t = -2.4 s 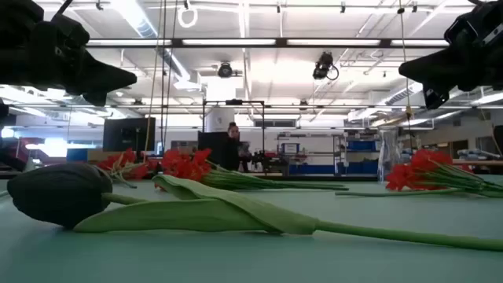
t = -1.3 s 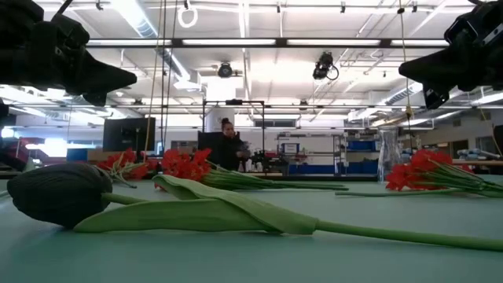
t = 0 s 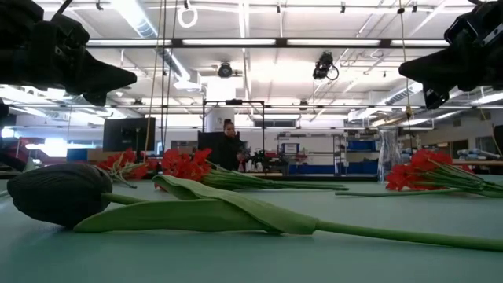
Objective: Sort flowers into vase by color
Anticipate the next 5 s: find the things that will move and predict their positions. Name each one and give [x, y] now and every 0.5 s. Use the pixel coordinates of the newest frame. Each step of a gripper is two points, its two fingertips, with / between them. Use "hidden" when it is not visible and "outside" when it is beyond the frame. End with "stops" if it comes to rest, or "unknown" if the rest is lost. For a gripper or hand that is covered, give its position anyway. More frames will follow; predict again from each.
red flower bunch: [439, 173] [439, 173] [439, 173] [439, 173] [439, 173] [439, 173] [439, 174] [440, 175] [440, 176] [373, 105] [353, 52]
robot's left gripper: [135, 81]/[134, 79] [135, 49]/[134, 46] [134, 37]/[133, 32] [145, 75]/[145, 70] [160, 85]/[162, 73] [160, 96]/[164, 87] [173, 99]/[178, 90] [179, 92]/[184, 83] [182, 88]/[187, 79] [190, 73]/[193, 63] [191, 68]/[195, 58]
robot's right gripper: [400, 69]/[398, 72] [400, 61]/[398, 64] [391, 68]/[391, 72] [375, 39]/[376, 42] [322, 40]/[326, 46] [390, 114]/[400, 116] [440, 124]/[451, 123] [436, 170]/[472, 167] [432, 189]/[444, 189] [349, 108]/[350, 108] [345, 53]/[345, 53]

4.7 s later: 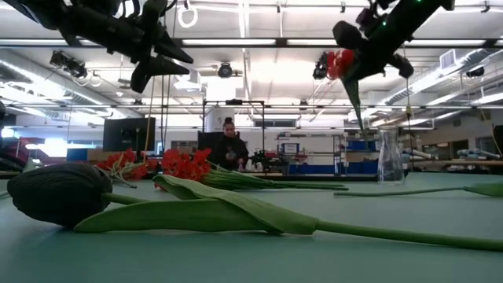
red flower bunch: [347, 76] [358, 36] [377, 46] [380, 75] [378, 89] [377, 99] stops
robot's left gripper: [190, 72]/[194, 62] [192, 67]/[195, 57] [192, 67]/[195, 57] [191, 68]/[195, 58] [188, 77]/[192, 66] [185, 82]/[189, 72] [177, 95]/[180, 88] [169, 103]/[172, 96] [164, 109]/[166, 103] [170, 103]/[171, 98] [170, 103]/[171, 98]
robot's right gripper: [346, 81]/[347, 81] [354, 45]/[355, 45] [373, 57]/[374, 57] [371, 84]/[379, 85] [379, 105]/[400, 111] [395, 109]/[418, 118] [350, 91]/[372, 105] [306, 109]/[333, 125] [396, 135]/[443, 143] [441, 157]/[430, 157] [461, 191]/[439, 186]

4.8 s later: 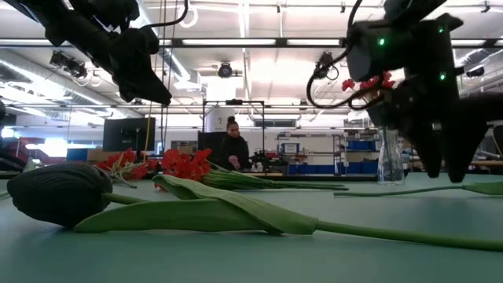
yellow tulip: [467, 189] [467, 189] [467, 189] [468, 189] [428, 155] [360, 98] [292, 41] [272, 24] [268, 22] [266, 23] [264, 26]
robot's left gripper: [170, 103]/[171, 98] [170, 103]/[171, 98] [170, 104]/[171, 98] [170, 104]/[171, 99] [181, 86]/[183, 80] [198, 40]/[196, 35] [238, 32]/[233, 27] [270, 38]/[267, 38] [270, 35]/[268, 35] [249, 33]/[249, 33] [245, 11]/[245, 11]
robot's right gripper: [457, 183]/[435, 179] [459, 174]/[441, 172] [497, 181]/[470, 180] [501, 206]/[477, 201] [478, 165]/[477, 167] [317, 67]/[320, 70] [280, 16]/[282, 18] outside outside outside outside/[259, 2]

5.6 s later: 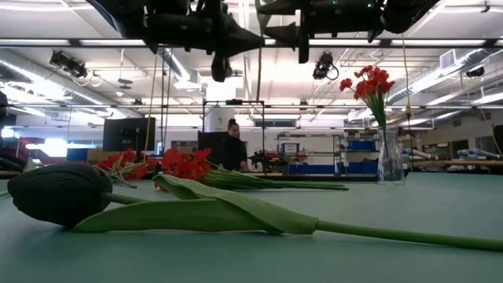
yellow tulip: [263, 28] [278, 39] [348, 43] [386, 45] [384, 66] [385, 88] [389, 99] stops
yellow tulip: [20, 181] [20, 181] [20, 181] [20, 181] [20, 181] [20, 181] [20, 181] [20, 181] [20, 181] [20, 181] [63, 150]
robot's left gripper: [265, 42]/[265, 42] [262, 61]/[263, 55] [256, 64]/[260, 49] [255, 63]/[259, 49] [254, 66]/[259, 52] [239, 95]/[246, 80] [225, 111]/[233, 97] [130, 120]/[144, 108] [54, 114]/[80, 110] [6, 172]/[44, 171] [12, 197]/[24, 196]
robot's right gripper: [259, 12]/[262, 31] [265, 38]/[265, 38] [348, 50]/[348, 50] [392, 50]/[393, 50] [381, 64]/[382, 64] [380, 86]/[392, 88] [400, 90]/[413, 94] [412, 76]/[425, 84] [418, 68]/[430, 78] [380, 80]/[391, 91] [370, 81]/[378, 90]

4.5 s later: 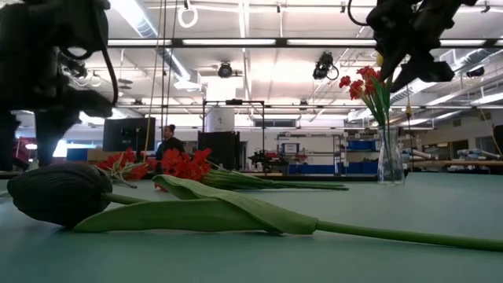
yellow tulip: [20, 181] [63, 150] [106, 120] [188, 59] [246, 26] [270, 25] [324, 28] [377, 32] [407, 33] [402, 38] [392, 56]
robot's left gripper: [6, 172]/[44, 171] [12, 197]/[24, 196] [95, 152]/[96, 151] [219, 42]/[220, 41] [261, 19]/[261, 18] [274, 25]/[274, 24] [265, 59]/[269, 42] [262, 63]/[267, 44] [260, 66]/[265, 49] [255, 72]/[261, 56] [254, 75]/[260, 60]
robot's right gripper: [380, 80]/[391, 91] [370, 81]/[378, 90] [336, 59]/[342, 70] [293, 7]/[298, 29] outside/[265, 18] [268, 6]/[269, 9] [309, 43]/[309, 44] [377, 30]/[378, 30] [412, 21]/[413, 21] [398, 36]/[398, 36] [384, 46]/[387, 46]

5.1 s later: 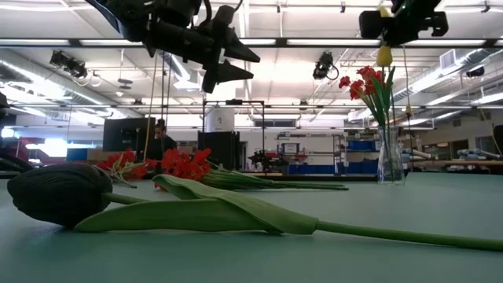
yellow tulip: [391, 58] [387, 95] [394, 100] stops
red flower bunch: [125, 167] [125, 167] [125, 167] [125, 167] [125, 167] [125, 167] [125, 167] [125, 167] [125, 167] [123, 170] [142, 163]
robot's left gripper: [253, 76]/[260, 60] [244, 85]/[250, 69] [220, 81]/[228, 66] [171, 116]/[182, 103] [147, 117]/[156, 106] [150, 113]/[163, 104] [143, 149]/[165, 147] [116, 155]/[146, 157] [107, 156]/[137, 159] [90, 187]/[124, 186] [125, 178]/[129, 178]
robot's right gripper: [382, 47]/[387, 47] [378, 57]/[391, 61] [410, 58]/[427, 61] [427, 55]/[445, 62] [423, 50]/[440, 62] [397, 55]/[410, 74] [386, 90]/[398, 109] [395, 119]/[408, 135] [438, 113]/[452, 130] [425, 114]/[441, 130] [414, 118]/[431, 133]

